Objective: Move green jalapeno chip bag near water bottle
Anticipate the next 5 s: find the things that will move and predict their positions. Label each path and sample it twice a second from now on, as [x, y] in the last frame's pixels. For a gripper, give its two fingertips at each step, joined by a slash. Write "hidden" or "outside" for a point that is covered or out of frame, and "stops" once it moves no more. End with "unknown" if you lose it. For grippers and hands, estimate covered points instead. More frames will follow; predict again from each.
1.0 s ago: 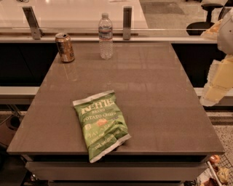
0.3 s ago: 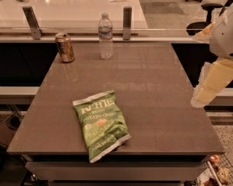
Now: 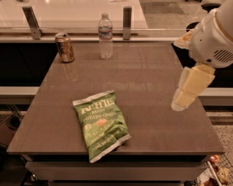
green jalapeno chip bag: [102, 124] [102, 124] [102, 124] [102, 124] [97, 132] [90, 143] [84, 154] [83, 156] [83, 156] [91, 144] [109, 119]
robot gripper: [177, 108]/[175, 44] [146, 114]/[145, 56] [122, 123]/[125, 73] [112, 138]/[118, 92] [103, 142]/[109, 106] [94, 139]/[98, 118] [86, 136]/[87, 129] [86, 134]/[87, 130] [86, 133]/[87, 130] [93, 120]/[94, 117] [110, 97]/[110, 93]

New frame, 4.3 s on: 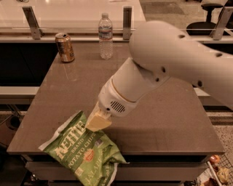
green jalapeno chip bag: [85, 152] [103, 127] [122, 102] [136, 78] [141, 52] [143, 32] [141, 27] [139, 23] [139, 23] [140, 27] [138, 29]
robot gripper: [88, 128]/[89, 124] [105, 104]/[105, 101] [121, 81]/[121, 78] [136, 56]/[135, 53] [145, 28]/[143, 24] [148, 7]/[147, 4] [146, 4]/[145, 2] [143, 1]/[142, 1] [143, 1]/[142, 0] [144, 5]/[143, 2] [142, 10]/[141, 7]

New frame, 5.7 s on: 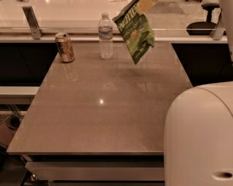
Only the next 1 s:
green jalapeno chip bag: [135, 32] [138, 38] [144, 59]
robot gripper: [139, 13]/[138, 10] [136, 15]/[136, 9] [127, 21]/[133, 7]

